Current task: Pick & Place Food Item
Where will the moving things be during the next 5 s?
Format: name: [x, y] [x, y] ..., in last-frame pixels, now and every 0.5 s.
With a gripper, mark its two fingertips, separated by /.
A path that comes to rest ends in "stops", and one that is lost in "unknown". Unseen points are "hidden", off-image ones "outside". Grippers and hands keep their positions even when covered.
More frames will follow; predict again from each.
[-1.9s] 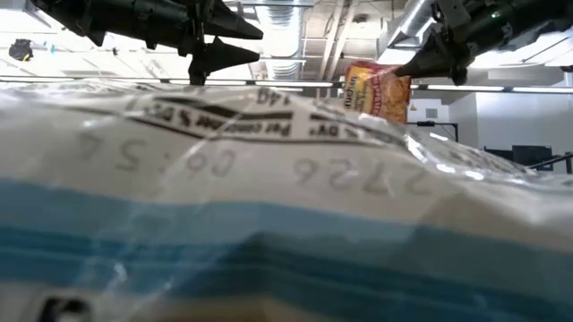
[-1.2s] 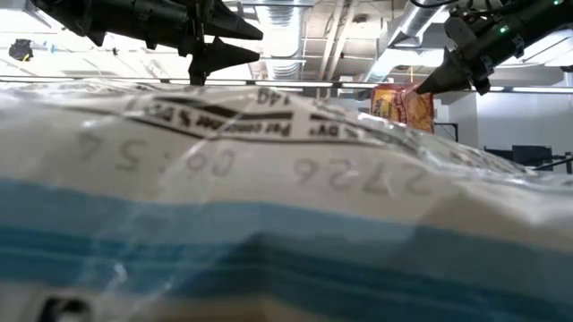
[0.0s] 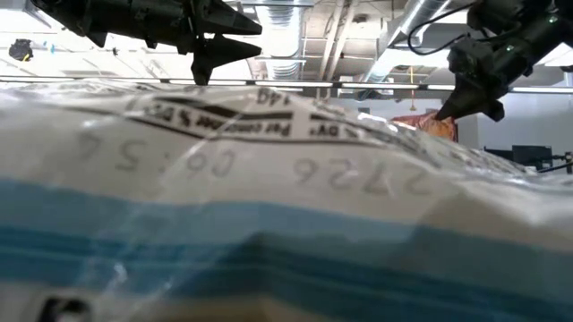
red ramen packet: [424, 139] [428, 131] [433, 154] [436, 162] hidden hidden hidden hidden hidden hidden hidden
robot's left gripper: [260, 49]/[261, 31] [260, 49]/[261, 31] [260, 48]/[261, 30] [260, 48]/[261, 30] [260, 48]/[261, 30] [260, 48]/[261, 30] [260, 48]/[261, 30] [257, 57]/[257, 38] [190, 62]/[169, 32] [136, 135]/[121, 122] [102, 182]/[96, 176]
robot's right gripper: [437, 120]/[437, 120] [440, 110]/[440, 110] [442, 134]/[442, 134] [442, 143]/[442, 143] [443, 143]/[445, 145] [443, 144]/[450, 147] [427, 100]/[433, 105] [408, 92]/[408, 92] stops

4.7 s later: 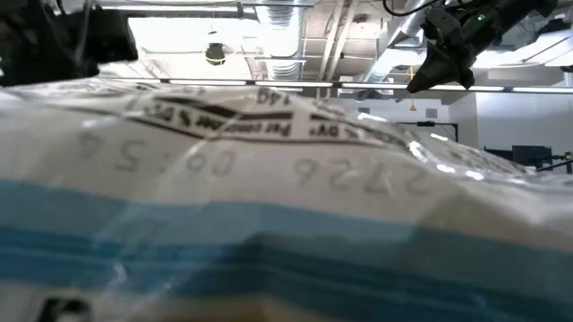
yellow ramen packet: hidden hidden hidden hidden hidden hidden hidden hidden [167, 76] [204, 70] [219, 69]
robot's left gripper: [118, 154]/[106, 145] [99, 193]/[94, 187] [111, 200]/[105, 186] [121, 207]/[116, 196] [137, 216]/[132, 205] [137, 216]/[134, 211] [135, 214]/[134, 214] [146, 181]/[146, 181] [174, 58]/[174, 58] [203, 40]/[203, 40] [217, 32]/[217, 32]
robot's right gripper: [409, 90]/[409, 91] [409, 90]/[409, 91] [409, 90]/[409, 91] [409, 90]/[409, 91] [409, 90]/[409, 91] [409, 90]/[409, 91] [409, 90]/[409, 91] [409, 90]/[409, 91] [408, 90]/[409, 90] [392, 58]/[392, 59] [369, 74]/[369, 74]

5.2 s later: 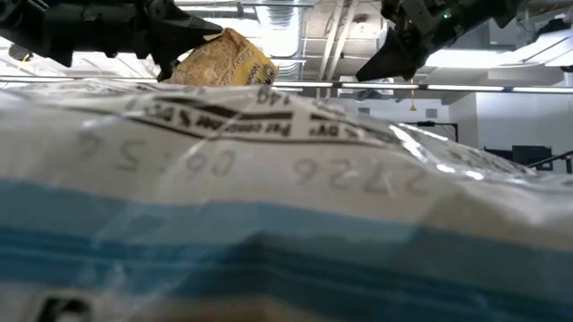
yellow ramen packet: [223, 69] [261, 77] [283, 78] [289, 74] [302, 81] [308, 81] [313, 82] [316, 82] stops
robot's left gripper: [221, 31]/[221, 31] [257, 40]/[257, 40] [277, 41]/[277, 41] [280, 36]/[280, 36] [290, 45]/[290, 45] [298, 34]/[298, 34] [311, 40]/[311, 40] [311, 43]/[311, 43] [311, 45]/[311, 45] stops
robot's right gripper: [359, 77]/[359, 77] [354, 76]/[354, 77] [361, 62]/[356, 74] [350, 54]/[345, 68] [350, 55]/[346, 69] [357, 63]/[350, 79] [351, 90]/[345, 103] [361, 103]/[356, 113] [359, 103]/[356, 108] [358, 97]/[353, 107] [355, 96]/[353, 101]

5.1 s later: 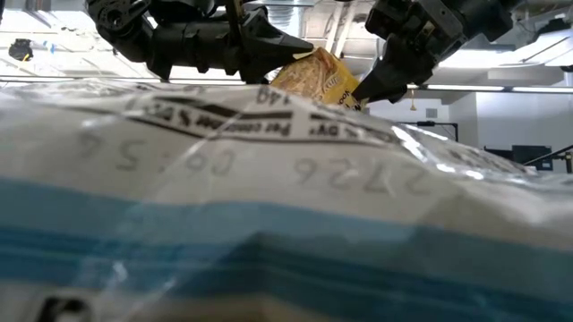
yellow ramen packet: [318, 85] [324, 86] [330, 87] [349, 86] [364, 93] [375, 111] [382, 120] hidden hidden hidden hidden
robot's left gripper: [310, 49]/[310, 49] [310, 50]/[310, 49] [311, 59]/[309, 42] [296, 47]/[291, 13] [289, 37]/[284, 5] stops
robot's right gripper: [355, 96]/[353, 101] [354, 98]/[354, 99] [357, 101]/[357, 101] [378, 82]/[378, 82] [388, 77]/[388, 77] [396, 97]/[396, 97] [399, 108]/[399, 108] [398, 134]/[398, 134] [404, 141]/[404, 141] stops

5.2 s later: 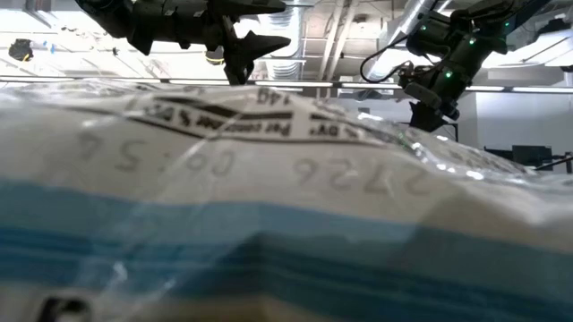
robot's left gripper: [289, 39]/[283, 8] [285, 46]/[279, 14] [278, 37]/[266, 4] [258, 90]/[263, 59] [266, 72]/[273, 43] [274, 95]/[287, 72] [268, 113]/[283, 95] [300, 109]/[312, 96] [246, 147]/[258, 140] [240, 177]/[255, 171] [248, 191]/[264, 183]
robot's right gripper: [406, 142]/[408, 143] [408, 132]/[412, 132] [416, 105]/[420, 107] [416, 100]/[420, 103] [414, 98]/[418, 101] [414, 98]/[418, 101] [414, 98]/[418, 101] [414, 98]/[418, 101] [415, 99]/[419, 102] [416, 100]/[420, 103] [418, 102]/[422, 105]

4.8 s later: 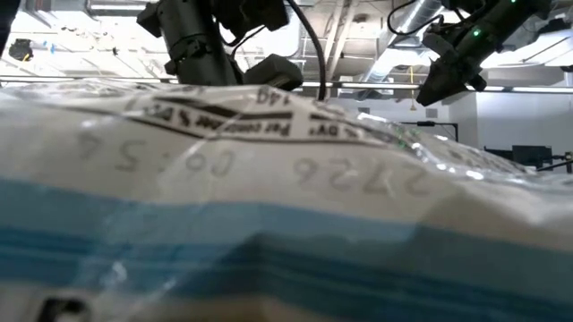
robot's left gripper: [239, 193]/[254, 186] [243, 204]/[260, 197] [241, 205]/[258, 198] [239, 214]/[256, 208] [240, 221]/[257, 214] [239, 216]/[250, 212] [297, 154]/[297, 153] [308, 136]/[308, 136] [300, 184]/[300, 184] [275, 206]/[275, 206] [272, 206]/[272, 206]

